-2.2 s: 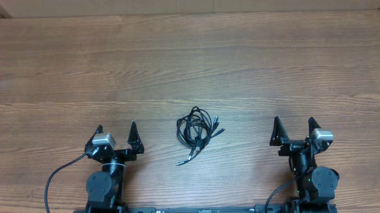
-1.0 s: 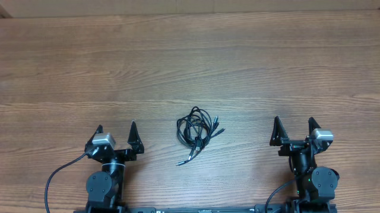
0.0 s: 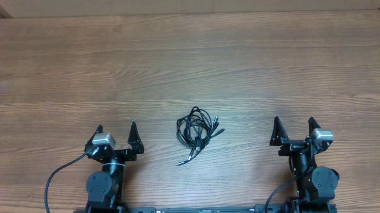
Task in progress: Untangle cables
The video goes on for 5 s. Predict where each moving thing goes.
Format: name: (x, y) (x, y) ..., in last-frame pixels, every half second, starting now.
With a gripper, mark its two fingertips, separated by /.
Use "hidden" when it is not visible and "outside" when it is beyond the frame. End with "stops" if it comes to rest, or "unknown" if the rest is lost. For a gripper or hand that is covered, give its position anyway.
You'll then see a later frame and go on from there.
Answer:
robot's left gripper: (103, 126)/(133, 123) (111, 125)/(140, 124) (132, 130)/(158, 136) (127, 131)/(156, 137) (140, 119)/(168, 127) (160, 128)/(186, 139) (166, 126)/(191, 135) (167, 126)/(192, 133) (172, 119)/(197, 125) stops

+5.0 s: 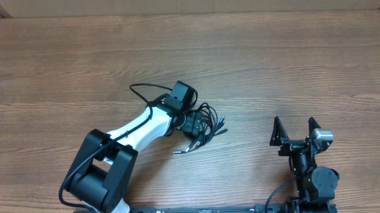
black cable bundle: (200, 125) (194, 128) (188, 129) (193, 125) (208, 115) (209, 109) (212, 97) (214, 88) (219, 79) (229, 80) (238, 85)
robot's left gripper: (174, 120)/(197, 124) (171, 128)/(186, 131) (174, 130)/(175, 130) (180, 129)/(181, 129) (195, 115)/(196, 115) (196, 109)/(196, 109) (200, 94)/(200, 94) (203, 93)/(203, 93) (210, 87)/(210, 86) (226, 86)/(226, 86) (235, 92)/(235, 91)
robot's right gripper: (278, 118)/(309, 118) (278, 118)/(309, 118) (278, 118)/(309, 118) (278, 118)/(309, 118) (278, 118)/(309, 118) (273, 119)/(302, 118) (259, 132)/(283, 124) (269, 138)/(297, 126) (266, 127)/(291, 120) (257, 132)/(272, 123) (255, 142)/(264, 132)

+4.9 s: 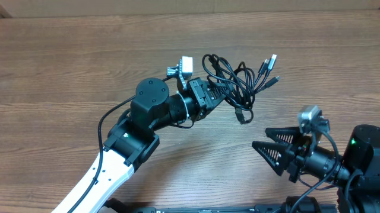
black cable bundle: (236, 83) (245, 95) (254, 105) (253, 104) (257, 106) (261, 107) (256, 103) (252, 98) (257, 106) (258, 107) (259, 111)
robot's left gripper: (232, 89)/(232, 89) (239, 99)/(240, 99) (247, 109)/(248, 109) (246, 106)/(247, 106) (251, 109)/(252, 109) (254, 110)/(255, 110) (254, 107)/(254, 107) (250, 101)/(250, 101) (254, 110)/(254, 110) (255, 108)/(255, 108) (252, 110)/(252, 110)
robot's right gripper: (254, 143)/(264, 132) (256, 142)/(263, 132) (257, 140)/(262, 133) (259, 138)/(259, 138) (258, 139)/(258, 139) (258, 139)/(259, 138) (253, 147)/(263, 132) (253, 150)/(265, 135) (256, 149)/(262, 140) (258, 147)/(258, 146) (258, 147)/(258, 146)

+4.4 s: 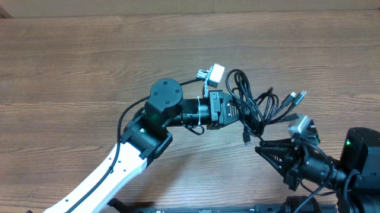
black cable bundle: (258, 106) (259, 110) (259, 114) (260, 118) (257, 118) (257, 116) (252, 120) (252, 119) (255, 113) (256, 110) (250, 114)
robot's left gripper: (255, 110)/(256, 110) (253, 108)/(253, 108) (250, 115)/(250, 115) (253, 123)/(254, 123) (250, 124)/(250, 124) (246, 120)/(246, 120) (240, 121)/(241, 121) (240, 120)/(240, 120) (243, 113)/(244, 113) (244, 112)/(245, 112) (241, 117)/(241, 117)
robot's right gripper: (257, 147)/(259, 145) (258, 147)/(258, 146) (258, 147)/(258, 147) (257, 147)/(257, 147) (257, 147)/(258, 146) (250, 160)/(263, 137) (266, 137)/(292, 129) (276, 131)/(303, 130) (264, 138)/(289, 129) (260, 144)/(283, 131) (253, 162)/(267, 142)

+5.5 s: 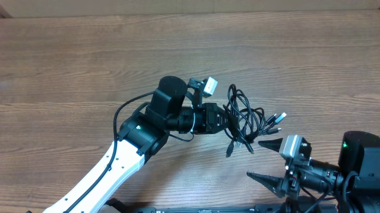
black cable bundle: (245, 118) (250, 122) (254, 123) (259, 125) (261, 124) (263, 119) (263, 117) (263, 115) (266, 113) (274, 111) (270, 108)
robot's left gripper: (237, 121)/(237, 121) (242, 125)/(242, 125) (244, 121)/(244, 121) (251, 126)/(251, 126) (253, 124)/(253, 124) (257, 120)/(257, 120) (256, 119)/(257, 118) (257, 117)/(257, 117) (261, 115)/(261, 115) (264, 114)/(264, 114) (260, 112)/(260, 112)
robot's right gripper: (249, 172)/(258, 145) (249, 174)/(256, 144) (250, 175)/(255, 151) (250, 172)/(255, 152) (251, 169)/(254, 153) (251, 169)/(255, 152) (260, 145)/(268, 135) (263, 140)/(279, 130) (262, 133)/(276, 127) (276, 126)/(290, 127) (287, 125)/(302, 127)

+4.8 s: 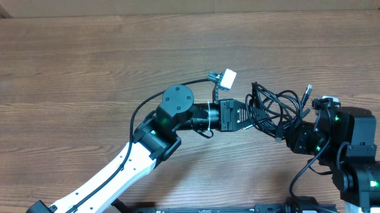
black cable bundle: (275, 111) (262, 103) (239, 104) (224, 106) (202, 114) (202, 116) (202, 128) (202, 135) stops
robot's left gripper: (263, 114)/(263, 114) (247, 106)/(247, 105) (233, 101)/(233, 101) (215, 108)/(216, 108) (190, 116)/(190, 116) (189, 106)/(189, 106) (173, 98)/(197, 111) (166, 99)/(197, 110) (164, 98)/(194, 107) (182, 95)/(204, 109) (194, 104)/(200, 108)
robot's right gripper: (285, 125)/(300, 127) (287, 125)/(302, 128) (293, 126)/(308, 129) (277, 124)/(305, 129) (267, 121)/(295, 123) (264, 120)/(291, 122) (263, 121)/(290, 123) (260, 118)/(287, 122) (258, 116)/(284, 122) stops

